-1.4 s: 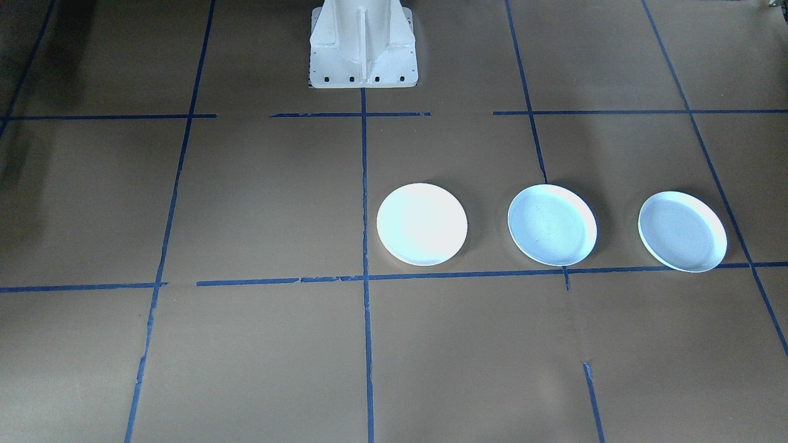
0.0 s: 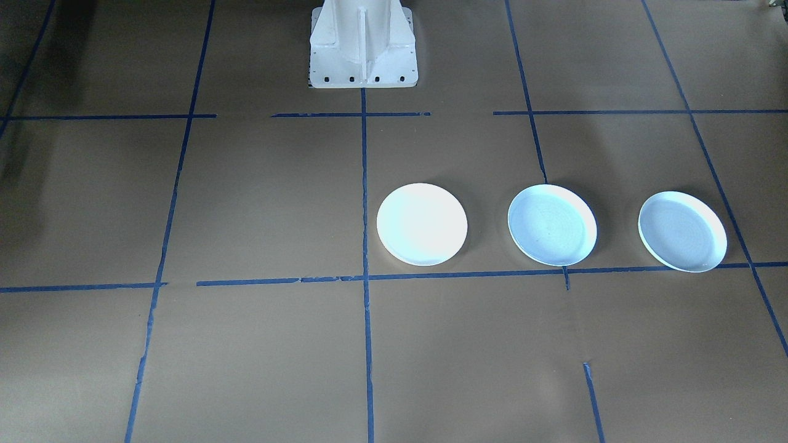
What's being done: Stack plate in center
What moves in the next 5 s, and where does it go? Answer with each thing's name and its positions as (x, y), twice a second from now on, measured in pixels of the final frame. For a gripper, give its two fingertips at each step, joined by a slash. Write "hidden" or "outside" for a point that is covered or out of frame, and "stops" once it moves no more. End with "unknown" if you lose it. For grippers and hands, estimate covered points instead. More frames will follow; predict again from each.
light blue plate: (682, 231) (682, 231) (682, 231) (682, 230) (684, 226) (685, 221) (674, 217) (632, 214) (601, 215) (574, 217) (553, 220)
black robot gripper: outside outside outside (716, 220)/(715, 225) (719, 218)/(718, 223) (722, 217)/(721, 220) (712, 215)/(711, 218) (671, 212)/(671, 216) (640, 213)/(640, 217) (612, 216)/(612, 220) (591, 218)/(591, 222)

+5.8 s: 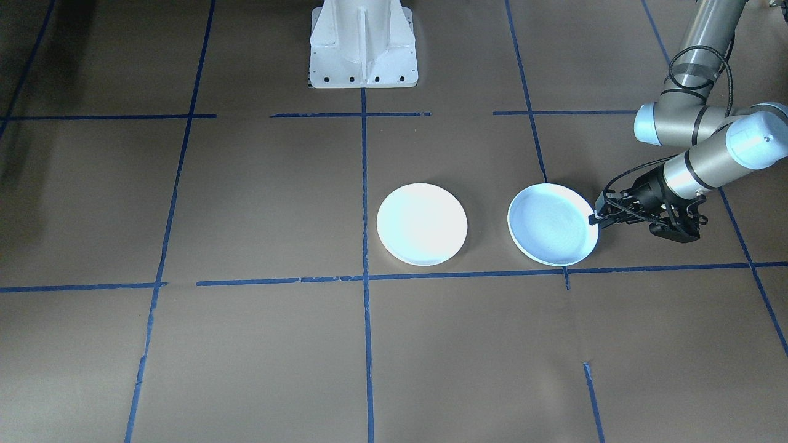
white plate: (421, 224) (421, 224) (421, 224) (421, 224) (421, 224) (433, 225) (463, 227) (503, 225) (546, 221) (562, 220) (558, 221)
black robot gripper: (590, 219)/(591, 225) (532, 219)/(533, 225) (479, 219)/(479, 224) (470, 220)/(471, 225) (461, 221)/(462, 226) (469, 222)/(470, 226) (505, 223)/(505, 226) (544, 220)/(545, 224) (586, 217)/(587, 220) (613, 217)/(614, 221) (629, 219)/(629, 224)

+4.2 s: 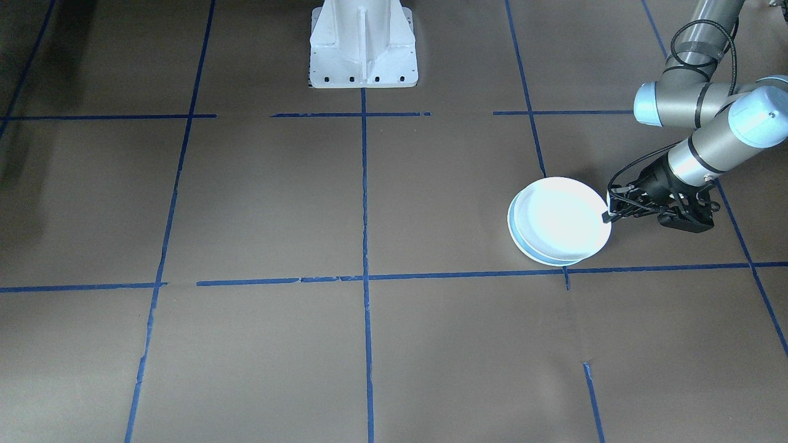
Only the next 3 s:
black robot gripper: (603, 215)/(605, 219) (619, 218)/(620, 222) (635, 220)/(636, 225) (651, 223)/(651, 228) outside outside outside

